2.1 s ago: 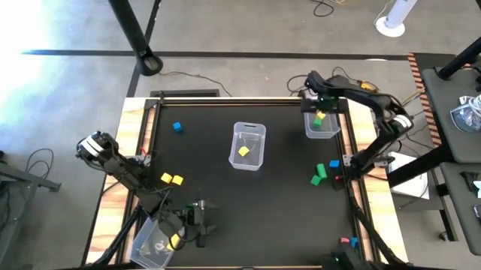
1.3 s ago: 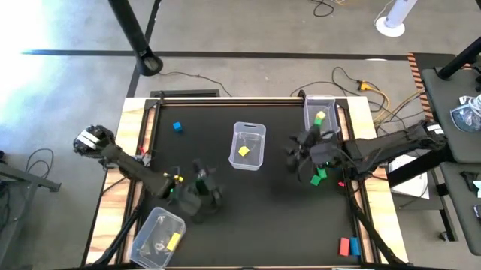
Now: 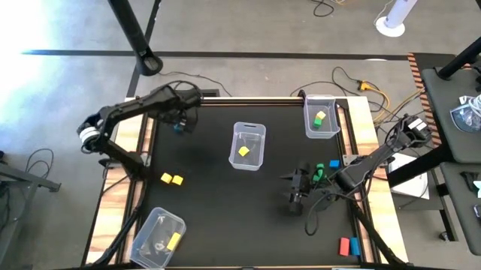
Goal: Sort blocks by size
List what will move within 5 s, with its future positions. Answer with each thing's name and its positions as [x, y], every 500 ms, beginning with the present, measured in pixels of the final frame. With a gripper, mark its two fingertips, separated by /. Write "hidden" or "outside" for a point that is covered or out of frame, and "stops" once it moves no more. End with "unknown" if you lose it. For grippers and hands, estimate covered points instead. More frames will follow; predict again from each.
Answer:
blue cube: [177, 127] [177, 127] [177, 127] [177, 127] [177, 127] [177, 127] [177, 127] [173, 124] [171, 121] [188, 134] [217, 157]
left gripper: [177, 127]/[189, 133] [169, 122]/[187, 125] [168, 122]/[187, 124] [166, 123]/[186, 123] [167, 126]/[186, 123] [168, 128]/[186, 126] [172, 128]/[183, 125] [169, 124]/[179, 123] [166, 121]/[176, 121] [184, 133]/[192, 135] [215, 154]/[218, 160]
right gripper: [279, 177]/[283, 194] [279, 178]/[283, 194] [278, 178]/[283, 194] [277, 178]/[282, 194] [277, 178]/[282, 194] [279, 178]/[282, 194] [280, 178]/[283, 194] [280, 178]/[283, 194] [284, 175]/[283, 191] [279, 175]/[275, 192] [267, 179]/[262, 196]

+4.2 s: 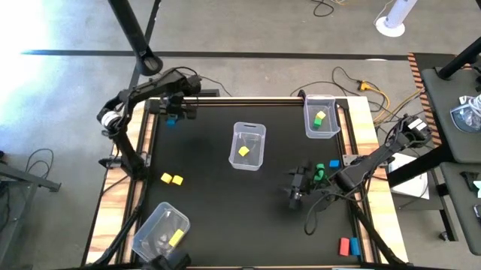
blue cube: [171, 121] [200, 144] [228, 166] [246, 182] [247, 185] [247, 185] hidden hidden hidden hidden [320, 128]
left gripper: [166, 121]/[177, 121] [197, 142]/[202, 145] [227, 163]/[228, 170] [246, 178]/[244, 186] [247, 180]/[244, 189] [245, 181]/[242, 191] [239, 183]/[236, 195] [233, 185]/[230, 199] stops
right gripper: [286, 173]/[283, 189] [274, 177]/[270, 193] [262, 181]/[257, 198] [252, 181]/[247, 197] [247, 179]/[244, 190] [255, 173]/[255, 180] [278, 152]/[280, 157] [300, 132]/[306, 135] [315, 120]/[323, 122] [317, 122]/[326, 124] [313, 122]/[327, 124]

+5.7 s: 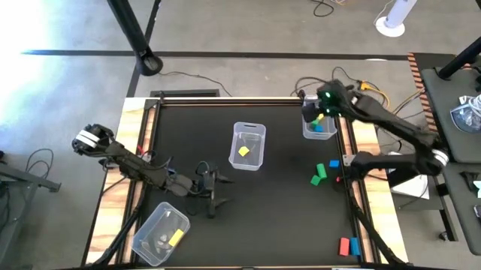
small yellow block: hidden hidden hidden [166, 178] [166, 178] [172, 177] [187, 176] [202, 175] [223, 179] [228, 191] [234, 203]
left gripper: [234, 181]/[230, 200] [216, 176]/[212, 193] [197, 171]/[195, 187] [181, 167]/[179, 182] [174, 171]/[172, 183] [175, 172]/[174, 183] [189, 171]/[188, 182] [203, 171]/[201, 180] [225, 175]/[223, 184] [231, 187]/[227, 196] [236, 200]/[232, 208]
right gripper: [307, 115]/[322, 117] [300, 129]/[310, 136] [293, 144]/[297, 155] [288, 156]/[288, 170] [287, 158]/[288, 172] [285, 165]/[286, 179] [279, 180]/[279, 195] [273, 196]/[272, 212] [252, 200]/[249, 212] [246, 199]/[241, 212] [239, 197]/[233, 212]

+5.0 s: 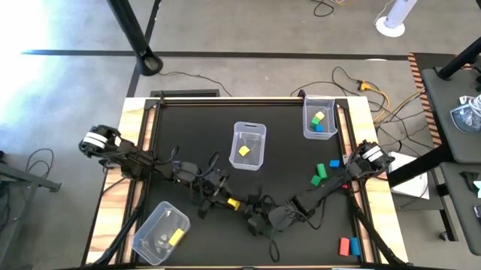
small yellow block: [234, 203] [233, 202] [244, 191] hidden hidden hidden hidden hidden hidden [318, 109] [318, 109]
left gripper: [236, 200]/[232, 208] [237, 198]/[230, 209] [227, 196]/[218, 209] [223, 179]/[220, 194] [221, 175]/[219, 191] [221, 175]/[219, 191] [222, 175]/[220, 190] [222, 175]/[221, 190] [222, 175]/[221, 190] [222, 175]/[221, 190] [202, 177]/[199, 195]
right gripper: [239, 197]/[233, 212] [236, 198]/[232, 207] [247, 182]/[245, 192] [280, 134]/[286, 138] [305, 118]/[313, 120] [314, 115]/[323, 116] [314, 115]/[323, 116] [312, 115]/[323, 115] [309, 114]/[324, 115] [306, 115]/[322, 115] [294, 141]/[302, 151]

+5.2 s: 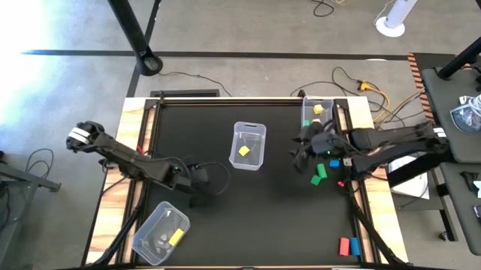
small yellow block: hidden hidden hidden hidden hidden hidden hidden [241, 204] [248, 215] [248, 220] [249, 221]
left gripper: [194, 178]/[191, 197] [191, 177]/[186, 194] [188, 175]/[181, 191] [186, 174]/[179, 189] [185, 175]/[180, 186] [191, 178]/[187, 187] [214, 185]/[209, 194] [243, 200]/[239, 209] [250, 212]/[246, 220] [249, 216]/[246, 223] [250, 217]/[247, 225]
right gripper: [289, 151]/[295, 166] [292, 169]/[295, 185] [295, 187]/[295, 203] [295, 194]/[294, 211] [295, 194]/[294, 211] [294, 195]/[293, 211] [288, 196]/[286, 213] [269, 203]/[266, 220] [251, 212]/[250, 228] [247, 213]/[245, 227] [248, 216]/[245, 225]

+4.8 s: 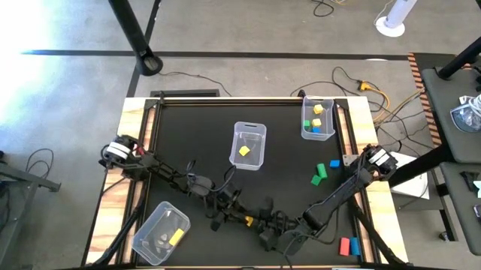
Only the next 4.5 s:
small yellow block: [249, 221] [249, 221] [249, 221] [249, 219] [250, 215] hidden hidden [249, 146] stops
left gripper: [250, 217]/[247, 224] [250, 217]/[247, 225] [250, 218]/[247, 225] [243, 212]/[239, 221] [229, 194]/[226, 206] [226, 180]/[224, 192] stops
right gripper: [247, 215]/[245, 226] [248, 217]/[246, 225] [248, 217]/[246, 225] [249, 214]/[246, 223] [248, 186]/[247, 195] [245, 148]/[247, 157] [246, 146]/[248, 154] [247, 143]/[248, 152] [257, 154]/[258, 165] [273, 173]/[273, 188]

